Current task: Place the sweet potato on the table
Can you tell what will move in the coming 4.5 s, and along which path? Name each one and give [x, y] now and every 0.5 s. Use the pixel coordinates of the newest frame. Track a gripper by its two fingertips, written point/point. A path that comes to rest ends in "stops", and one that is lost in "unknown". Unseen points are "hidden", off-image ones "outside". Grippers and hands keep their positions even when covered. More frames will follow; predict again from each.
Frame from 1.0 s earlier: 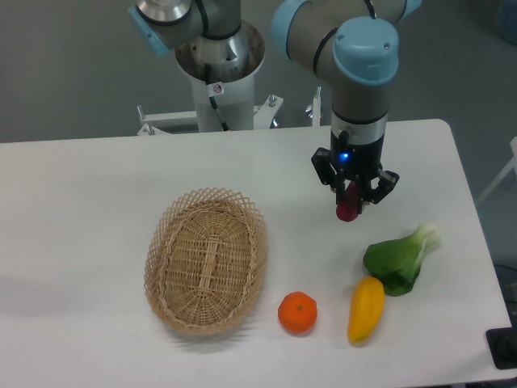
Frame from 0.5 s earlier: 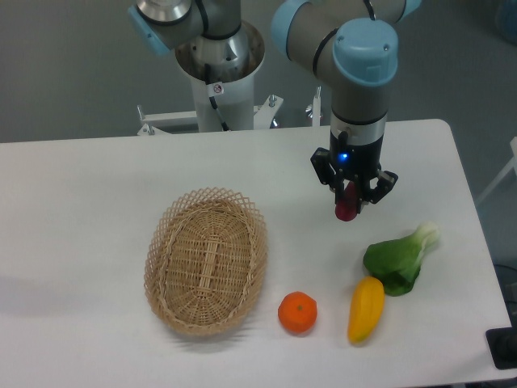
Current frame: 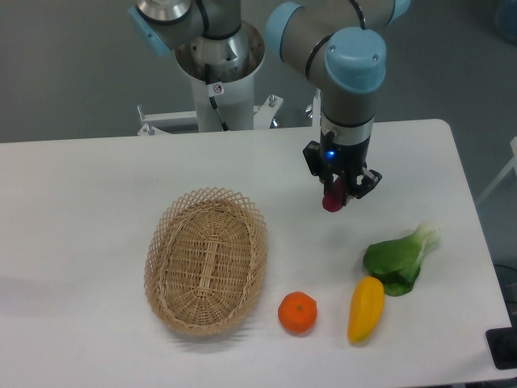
purple sweet potato: [338, 192] [330, 197] [325, 205] [324, 210] stops
gripper: [345, 200]/[329, 191] [329, 199]/[315, 190] [332, 213]/[319, 204] [328, 216]/[315, 207] [327, 218]/[314, 208] [324, 218]/[311, 208] [333, 223]/[307, 203] [346, 221]/[312, 198] [376, 216]/[336, 196] [406, 195]/[363, 171]

